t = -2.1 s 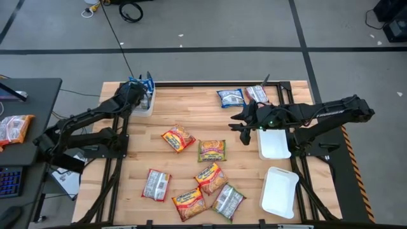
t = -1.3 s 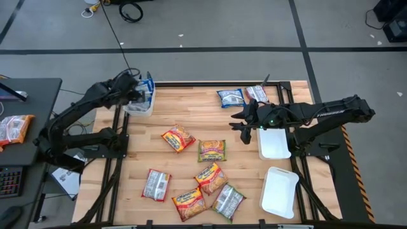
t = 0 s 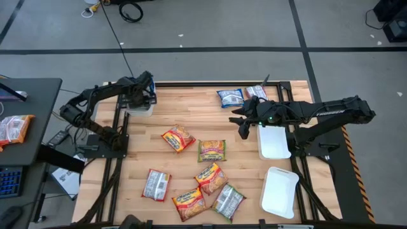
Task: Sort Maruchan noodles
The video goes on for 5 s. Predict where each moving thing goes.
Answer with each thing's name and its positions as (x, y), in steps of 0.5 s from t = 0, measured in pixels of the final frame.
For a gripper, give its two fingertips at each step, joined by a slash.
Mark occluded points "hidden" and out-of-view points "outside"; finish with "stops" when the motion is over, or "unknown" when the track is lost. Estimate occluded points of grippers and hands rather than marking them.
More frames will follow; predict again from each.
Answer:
blue noodle packet: (231, 98) (231, 98) (231, 98) (231, 98) (231, 99) (228, 100) (225, 100) (223, 101) (224, 99) (226, 98) (213, 97)
robot's left gripper: (138, 105)/(144, 104) (140, 102)/(145, 100) (139, 106)/(147, 103) (138, 105)/(148, 103) (158, 85)/(166, 85) (178, 99)/(185, 105) (191, 119)/(196, 126) (212, 109)/(212, 116) (231, 102)/(229, 113) (230, 106)/(226, 115) (226, 102)/(225, 103)
robot's right gripper: (229, 119)/(232, 112) (233, 123)/(236, 117) (233, 116)/(235, 109) (232, 107)/(233, 101) (227, 107)/(227, 107) (219, 101)/(219, 101) (222, 101)/(222, 101) (229, 96)/(229, 96) (227, 94)/(227, 94) (234, 92)/(234, 91) (239, 97)/(238, 94)

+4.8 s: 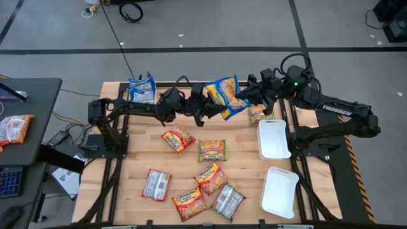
blue noodle packet: (226, 97) (193, 97) (160, 97) (146, 98) (146, 99) (144, 101) (141, 101) (138, 102) (135, 102) stops
robot's left gripper: (229, 103)/(228, 105) (203, 89)/(204, 90) (142, 104)/(145, 103) (143, 105)/(145, 103) (147, 107)/(148, 105) (145, 109)/(146, 107) (141, 103)/(141, 99) (138, 98)/(137, 88) (137, 101)/(137, 91) (136, 104)/(140, 95) (132, 110)/(137, 104)
robot's right gripper: (235, 97)/(235, 96) (251, 89)/(250, 82) (245, 101)/(244, 93) (243, 104)/(243, 95) (243, 102)/(244, 93) (243, 102)/(244, 95) (236, 111)/(237, 102) (230, 110)/(232, 102) stops

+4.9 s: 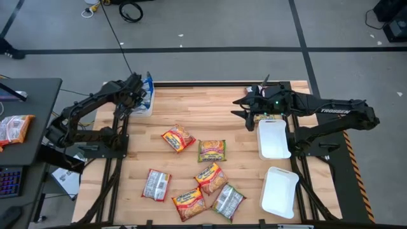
green and yellow noodle packet: (212, 151) (212, 151) (212, 151) (212, 151) (212, 151) (212, 151) (211, 149) (228, 144) (250, 139) (266, 140) (271, 149)
robot's left gripper: (132, 110)/(137, 105) (133, 111)/(140, 104) (128, 96)/(137, 91) (129, 99)/(136, 99) (156, 104)/(158, 110) (172, 119)/(171, 128) (166, 115)/(160, 127) (167, 118)/(162, 131) (168, 121)/(163, 135) (169, 120)/(164, 134) (175, 114)/(173, 126)
robot's right gripper: (231, 112)/(232, 103) (234, 110)/(237, 101) (224, 139)/(223, 129) (217, 160)/(216, 151) (210, 164)/(210, 155) (216, 162)/(215, 153) (219, 158)/(218, 151) (215, 156)/(215, 155) (243, 142)/(243, 142) (279, 139)/(279, 139) (275, 153)/(275, 153)

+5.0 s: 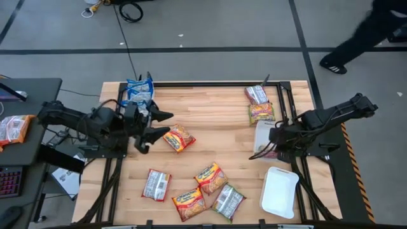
green and yellow noodle packet: (271, 149) (266, 151) (261, 152) (256, 153) (252, 155) (250, 156) (250, 156) (247, 158) (245, 163) (244, 154) (245, 146)
white plastic bin: (270, 141) (268, 144) (264, 144) (260, 145) (257, 147) (257, 148) (257, 149) (256, 153) (259, 162) (257, 153) (258, 146)
robot's left gripper: (175, 114)/(173, 126) (194, 104)/(195, 114) (205, 102)/(208, 113) (214, 126)/(218, 135) (216, 139)/(220, 149) (217, 144)/(220, 154) (234, 156)/(236, 167) (235, 163)/(237, 173) (237, 165)/(238, 175) (234, 156)/(236, 166) (234, 138)/(237, 147)
robot's right gripper: (275, 153)/(275, 153) (271, 155)/(271, 155) (264, 152)/(264, 152) (257, 155)/(257, 155) (259, 159)/(259, 157) (261, 158)/(260, 153) (258, 151)/(258, 146) (256, 159)/(256, 155) (249, 168)/(248, 164) (245, 161)/(244, 157) (250, 149)/(249, 144)

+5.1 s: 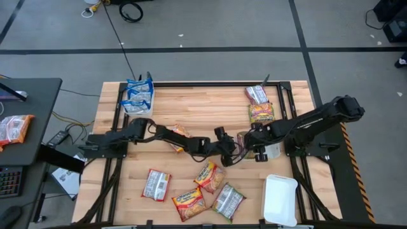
green and yellow noodle packet: (261, 113) (261, 113) (263, 112) (264, 111) (260, 109) (256, 107) (266, 130) (254, 145) (252, 146) (255, 145) (256, 145)
robot's left gripper: (233, 137)/(236, 147) (221, 130)/(224, 140) (208, 117)/(212, 125) (189, 101)/(195, 108) (176, 94)/(182, 102) (180, 111)/(186, 119) (198, 136)/(204, 144) (209, 138)/(213, 146) (219, 149)/(222, 157) (221, 147)/(224, 154) (227, 146)/(230, 154)
robot's right gripper: (252, 149)/(251, 143) (252, 128)/(255, 121) (259, 120)/(259, 113) (262, 121)/(263, 114) (260, 114)/(260, 114) (256, 108)/(256, 108) (268, 127)/(268, 127) (257, 141)/(257, 141) (250, 142)/(251, 142) (256, 139)/(257, 137) (272, 143)/(271, 138)

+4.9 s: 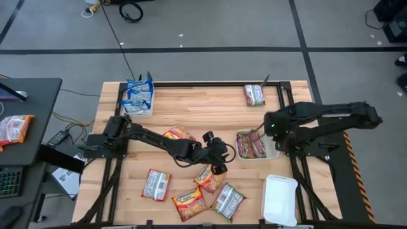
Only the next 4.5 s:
green and yellow noodle packet: (256, 144) (255, 145) (254, 147) (253, 149) (251, 151) (250, 152) stops
white plastic bin: (258, 144) (258, 145) (258, 145) (257, 147) (257, 149) (256, 151) (255, 153) stops
robot's left gripper: (226, 146)/(229, 153) (227, 147)/(229, 154) (238, 142)/(239, 150) (236, 144)/(238, 152) (235, 147)/(236, 155) (235, 150)/(236, 158) (235, 150)/(236, 157) (231, 145)/(233, 153) (218, 142)/(219, 150) (190, 163)/(192, 172)
robot's right gripper: (273, 142)/(272, 137) (268, 145)/(267, 140) (260, 151)/(260, 146) (269, 150)/(268, 145) (273, 155)/(272, 150) (253, 163)/(252, 158) (250, 162)/(250, 157) (255, 165)/(254, 156) (262, 159)/(259, 149) (254, 195)/(246, 186)

